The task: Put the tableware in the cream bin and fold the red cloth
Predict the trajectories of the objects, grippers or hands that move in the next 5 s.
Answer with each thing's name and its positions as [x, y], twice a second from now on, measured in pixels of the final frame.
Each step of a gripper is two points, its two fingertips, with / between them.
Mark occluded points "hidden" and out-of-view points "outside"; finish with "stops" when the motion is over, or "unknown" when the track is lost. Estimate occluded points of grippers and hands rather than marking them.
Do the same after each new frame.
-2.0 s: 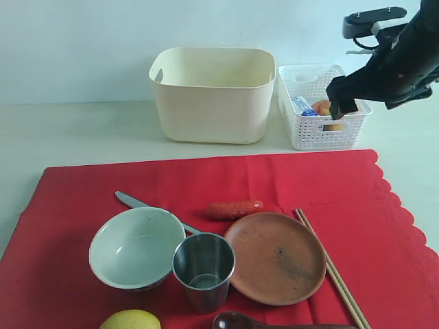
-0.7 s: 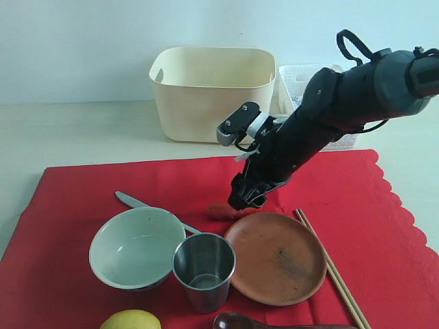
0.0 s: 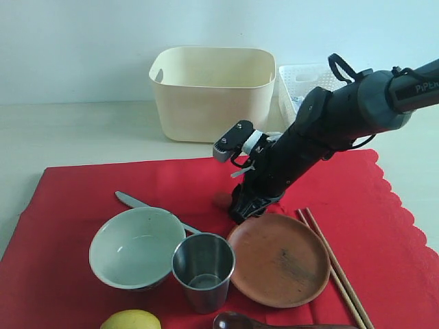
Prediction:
red sausage: [239, 205] [241, 194] [256, 129] [305, 59] [353, 34] [337, 53] [325, 81] [319, 99] [316, 102] stops
robot's right gripper: [231, 216]/[245, 199] [231, 205]/[243, 193] [233, 148]/[247, 137] [282, 54]/[303, 42] [341, 36]/[363, 32] [320, 56]/[338, 53] [312, 82]/[328, 80] [305, 98]/[326, 95] [307, 93]/[342, 88] [316, 94]/[356, 87] [340, 79]/[388, 73]

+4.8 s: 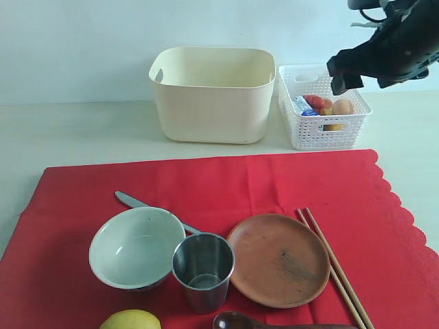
yellow lemon: [130, 326] [130, 326] [130, 326] hidden hidden hidden hidden hidden hidden hidden [284, 64]
robot's right gripper: [333, 89]/[378, 83] [306, 47]/[346, 41] [238, 116]/[268, 74] [180, 251]/[202, 174] outside/[138, 290] outside/[128, 321] outside/[142, 303] outside/[126, 310] [72, 294]/[104, 233] [164, 161]/[204, 109] [272, 71]/[318, 36]

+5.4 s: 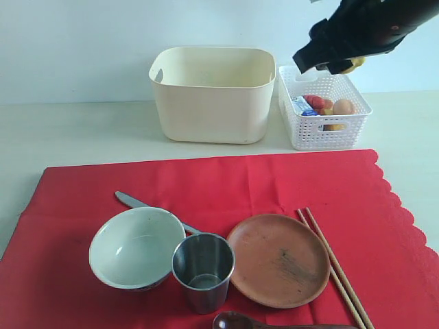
yellow lemon: [345, 59] [356, 80] [333, 79] [324, 81] [324, 85] [323, 90] stops
robot's right gripper: [314, 61]/[356, 37] [331, 81]/[368, 68] [303, 84]/[334, 73] [316, 84]/[344, 76] [310, 88]/[336, 80] [307, 87]/[341, 75] [326, 73]/[365, 61] [313, 84]/[353, 78] [311, 94]/[352, 92] [330, 121]/[375, 116] [307, 143]/[349, 144]

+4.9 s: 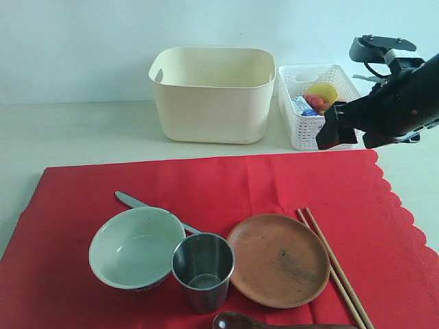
steel cup: [204, 272] [204, 272] [204, 272] [204, 272] [204, 272] [204, 272] [208, 269] [215, 262] [210, 224] [192, 148] [187, 71]
brown wooden plate: [279, 260] [279, 260] [279, 260] [279, 260] [279, 260] [279, 260] [279, 260] [285, 257] stops
robot's right gripper: [318, 142]/[363, 142] [249, 138]/[278, 126] [214, 205]/[226, 155] [213, 203]/[235, 163] [205, 243]/[219, 200] [208, 258]/[222, 218] [212, 251]/[220, 227] [216, 241]/[216, 235] [211, 211]/[211, 209] [192, 131]/[193, 129] [191, 44]/[193, 43]

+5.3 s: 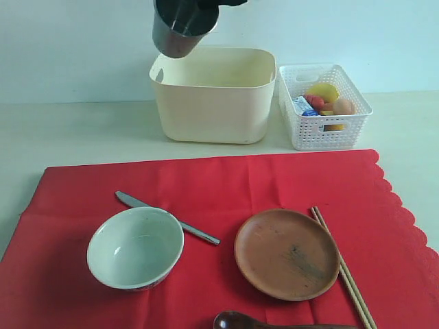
steel cup: [184, 25] [211, 39] [232, 58] [233, 84] [242, 101] [246, 102] [242, 103] [241, 103] [241, 103] [241, 103] hidden
cream bin: [213, 95] [213, 95] [213, 95] [215, 96] [222, 96] stops
robot's right gripper: [200, 1]/[202, 0] [243, 8]/[245, 8] [245, 48]/[246, 48] [245, 70]/[246, 70] [238, 87]/[255, 83] [235, 52]/[261, 48] [198, 58]/[222, 57] [148, 84]/[174, 74] [120, 123]/[145, 105] [150, 191]/[170, 169] [148, 221]/[168, 198]

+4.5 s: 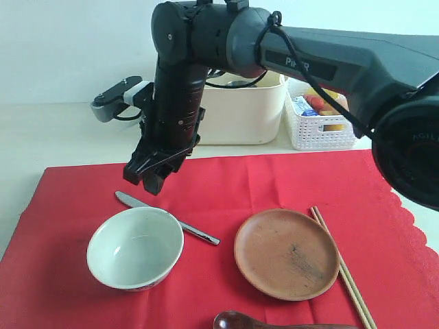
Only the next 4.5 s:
pale green bowl: [135, 249] [135, 251] [135, 253] [134, 256] [140, 200] [146, 144] [166, 103] [194, 71] [223, 40] [230, 65]
robot's right gripper: [150, 191]/[170, 169] [148, 221]/[168, 198] [151, 238]/[164, 225] [155, 232]/[157, 230] [139, 205]/[141, 203] [156, 135]/[158, 133] [204, 65]/[206, 63] [245, 16]/[248, 16] [248, 31]/[250, 30] [252, 59]/[255, 58]

